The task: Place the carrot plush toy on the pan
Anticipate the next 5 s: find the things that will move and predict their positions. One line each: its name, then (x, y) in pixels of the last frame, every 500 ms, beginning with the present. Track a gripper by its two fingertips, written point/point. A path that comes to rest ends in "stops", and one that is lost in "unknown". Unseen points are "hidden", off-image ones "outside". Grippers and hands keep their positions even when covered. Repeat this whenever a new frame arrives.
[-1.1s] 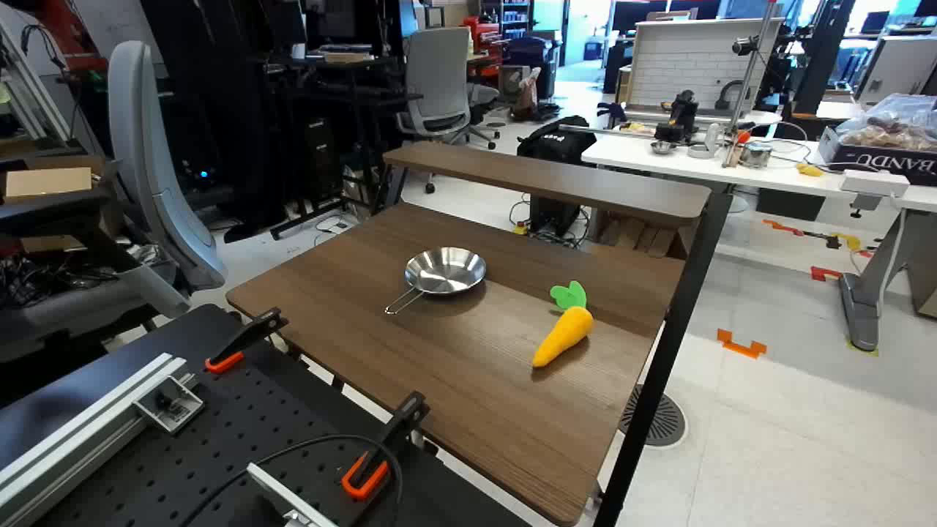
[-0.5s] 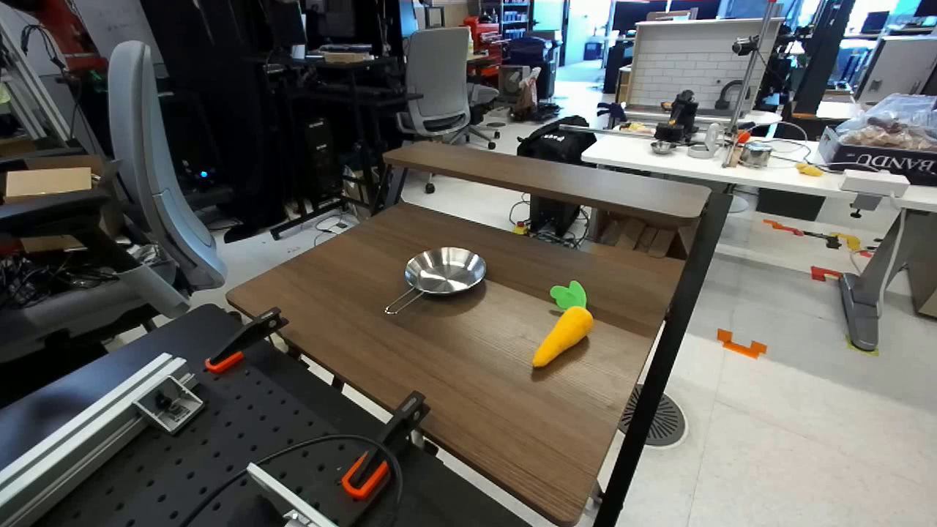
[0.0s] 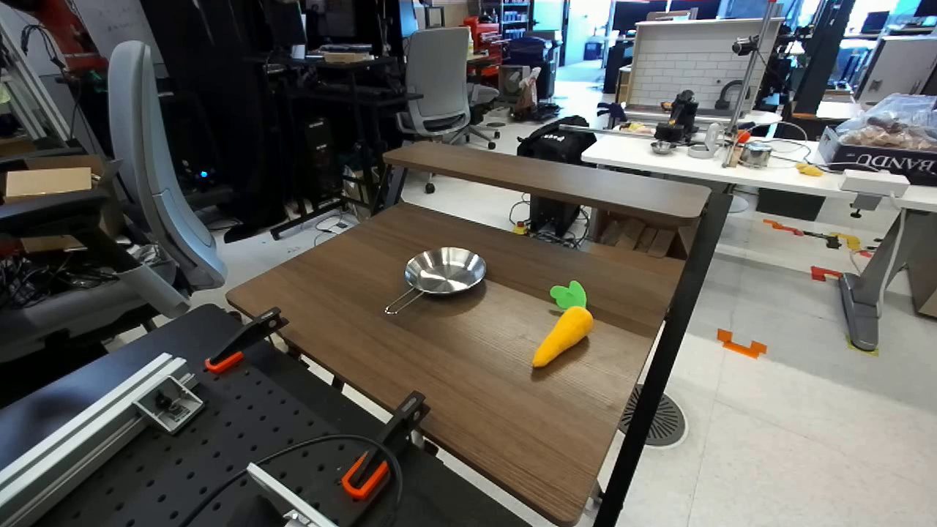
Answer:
gripper: (292, 40)/(233, 43) (291, 40)/(232, 43) (291, 39)/(232, 43) (309, 103)/(252, 96) (382, 192)/(323, 173) (473, 260)/(407, 234) (549, 280)/(481, 256) (586, 307)/(519, 283) (595, 316)/(533, 296) (590, 339)/(532, 319) (581, 340)/(549, 329)

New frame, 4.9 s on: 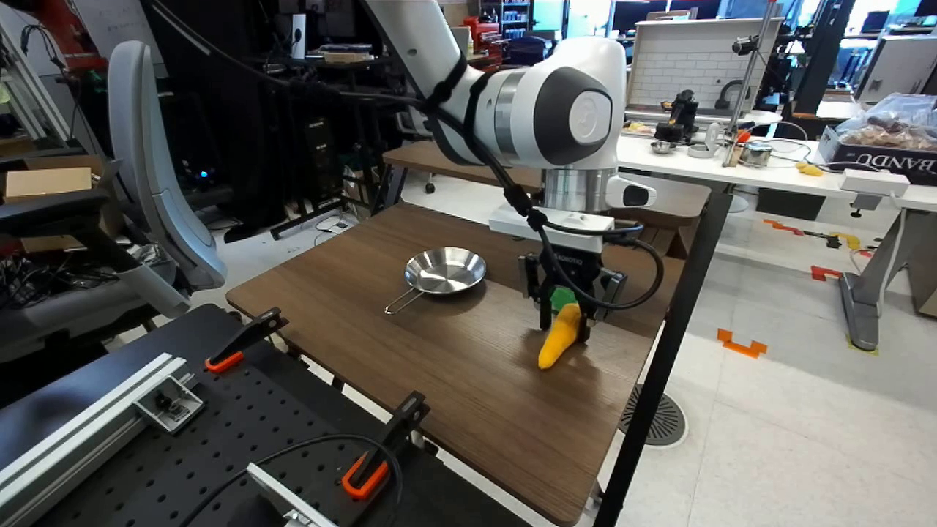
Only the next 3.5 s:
orange carrot plush toy: (562, 328) (560, 316) (532, 291) (497, 263) (463, 235) (441, 234) (443, 251) (449, 265)
gripper: (582, 343)/(545, 330) (575, 329)/(565, 325) (565, 291)/(558, 289) (523, 247)/(516, 246) (478, 234)/(471, 234) (453, 238)/(445, 237) (458, 242)/(424, 239) (466, 227)/(417, 224)

